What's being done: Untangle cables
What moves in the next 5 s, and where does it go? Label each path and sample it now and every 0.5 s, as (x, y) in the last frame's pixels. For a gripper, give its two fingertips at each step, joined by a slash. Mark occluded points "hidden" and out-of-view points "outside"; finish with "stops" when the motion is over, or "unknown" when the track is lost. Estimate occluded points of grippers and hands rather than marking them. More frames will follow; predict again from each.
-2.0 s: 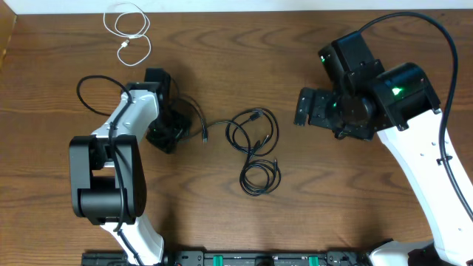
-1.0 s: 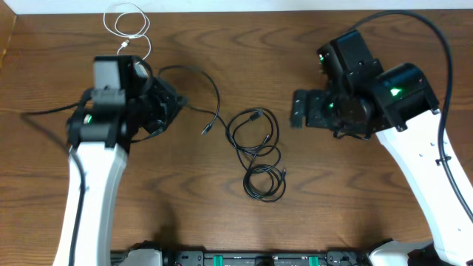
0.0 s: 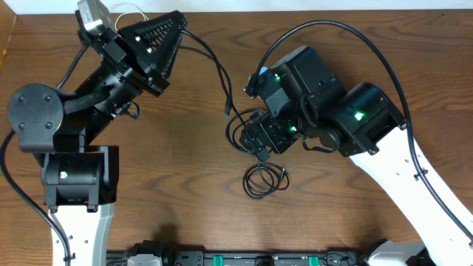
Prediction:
long black cable: (235, 125) (235, 125) (237, 126) (237, 125) (236, 124) (238, 123) (248, 131) (260, 142) (259, 136) stops
robot's left gripper: (181, 17)/(180, 16) (181, 17)/(180, 15) (184, 18)/(184, 17) (183, 16)/(182, 15) (176, 14)/(175, 13) (176, 14)/(175, 13) (184, 43)/(177, 21) (190, 81)/(203, 60) (234, 88)/(252, 97) (250, 94)/(265, 113) (268, 103)/(283, 120)
robot's right gripper: (242, 140)/(274, 114) (252, 137)/(266, 126) (264, 138)/(278, 126) (263, 145)/(277, 129) (266, 144)/(277, 131) (270, 139)/(272, 137) (268, 127)/(268, 127) (295, 96)/(295, 96) (283, 81)/(283, 81) (282, 76)/(282, 76) (281, 77)/(281, 77)

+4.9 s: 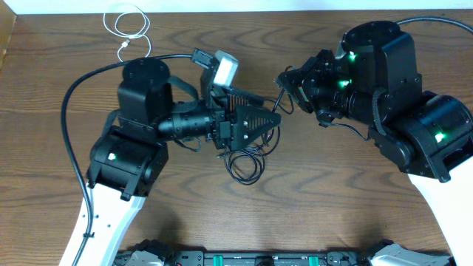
long black cable: (258, 137) (258, 137) (257, 137) (257, 137) (258, 137) (257, 136) (255, 133) (220, 123) (177, 110) (148, 102) (135, 103)
robot's left gripper: (265, 101)/(280, 118) (271, 102)/(285, 118) (273, 101)/(283, 112) (275, 101)/(282, 109) (275, 102)/(281, 108) (278, 105)/(279, 106) (282, 86)/(283, 87) (238, 46)/(239, 47) outside outside (48, 42)/(50, 41)
robot's right gripper: (281, 77)/(281, 77) (282, 84)/(282, 84) (277, 83)/(277, 83) (281, 86)/(281, 86) (282, 84)/(282, 84) (281, 83)/(281, 83) (270, 62)/(301, 87) (385, 80)/(426, 99) (378, 97)/(422, 113) (371, 96)/(414, 113) (371, 96)/(414, 112)

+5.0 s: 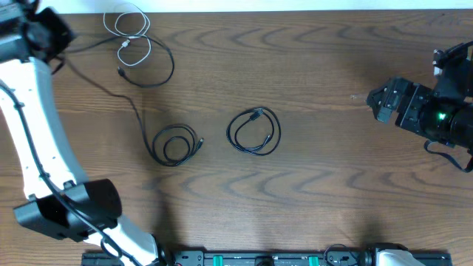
long black cable: (135, 103) (118, 117) (118, 129) (117, 130) (115, 131) (115, 131) (112, 122) (102, 117) (98, 119) (95, 120) (94, 120)
robot's left gripper: (48, 42)/(50, 41) outside/(3, 77) (20, 116)/(41, 86) (31, 163)/(50, 133) (31, 192)/(42, 161) (53, 191)/(58, 172) (46, 173)/(47, 171) outside (14, 136)/(36, 104) (90, 152)/(108, 121) (134, 161)/(156, 138)
robot's right gripper: (371, 96)/(414, 112) (370, 95)/(414, 112) (365, 93)/(407, 110) (356, 98)/(398, 110) (356, 100)/(397, 111) (355, 95)/(396, 107) stops

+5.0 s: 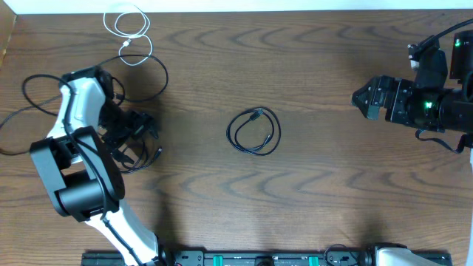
long black cable: (94, 120) (94, 120) (93, 111) (90, 94) (92, 102) stops
robot's left gripper: (134, 161)/(156, 138) (142, 149)/(147, 144) (137, 112)/(138, 111) (106, 68)/(107, 67) (98, 90)/(119, 64) (118, 96)/(142, 73) (172, 116)/(203, 104) (212, 148)/(238, 143) (218, 149)/(235, 145) (219, 145)/(234, 142) (216, 138)/(229, 136)
robot's right gripper: (355, 97)/(396, 106) (355, 97)/(396, 106) (355, 98)/(396, 107) (355, 98)/(396, 107) (355, 98)/(396, 107) (355, 98)/(396, 107) (351, 103)/(392, 113) (347, 115)/(386, 127) (345, 120)/(383, 132) (340, 118)/(376, 131) (340, 117)/(376, 129)

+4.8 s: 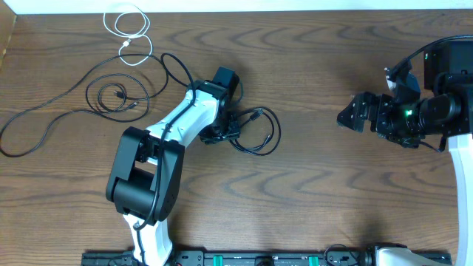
short black cable: (253, 132) (252, 131) (248, 130) (260, 109) (269, 119) (278, 128) (281, 126) (284, 126) (287, 134) (295, 143) (307, 106)
robot's left gripper: (217, 140)/(232, 138) (217, 137)/(229, 135) (222, 139)/(223, 139) (248, 101)/(249, 101) (264, 110)/(266, 110) (273, 119)/(274, 118) (270, 113)/(271, 113) (277, 107)/(278, 107) (270, 116)/(271, 115) (204, 131)/(232, 117) (227, 124)/(255, 123)
robot's right gripper: (340, 118)/(376, 130) (340, 116)/(376, 129) (339, 115)/(376, 127) (335, 109)/(371, 120) (295, 108)/(329, 108) (294, 105)/(330, 103) (286, 117)/(320, 114) (285, 120)/(304, 117) (299, 117)/(299, 117) (315, 104)/(315, 104) (325, 71)/(325, 71)

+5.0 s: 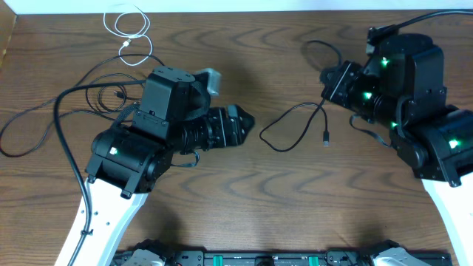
short black cable: (307, 106) (312, 99) (317, 92) (321, 89) (324, 87) (324, 86) (323, 86) (323, 86) (323, 86) (305, 95) (232, 134)
robot's left gripper: (227, 124)/(255, 123) (255, 130)/(281, 149) (275, 110)/(299, 130) (281, 111)/(296, 123) (282, 112)/(297, 126) (287, 115)/(302, 128) (291, 116)/(301, 125) (298, 121)/(301, 123) (298, 121)/(301, 123) (283, 124)/(285, 125) (236, 100)/(238, 101)
robot's right gripper: (325, 71)/(325, 71) (322, 51)/(322, 51) (331, 48)/(331, 48) (339, 48)/(339, 48) (341, 47)/(341, 47) (339, 43)/(339, 43) (338, 45)/(338, 45) (336, 47)/(336, 47) (338, 48)/(338, 48) (360, 72)/(361, 73) (374, 80)/(396, 105)

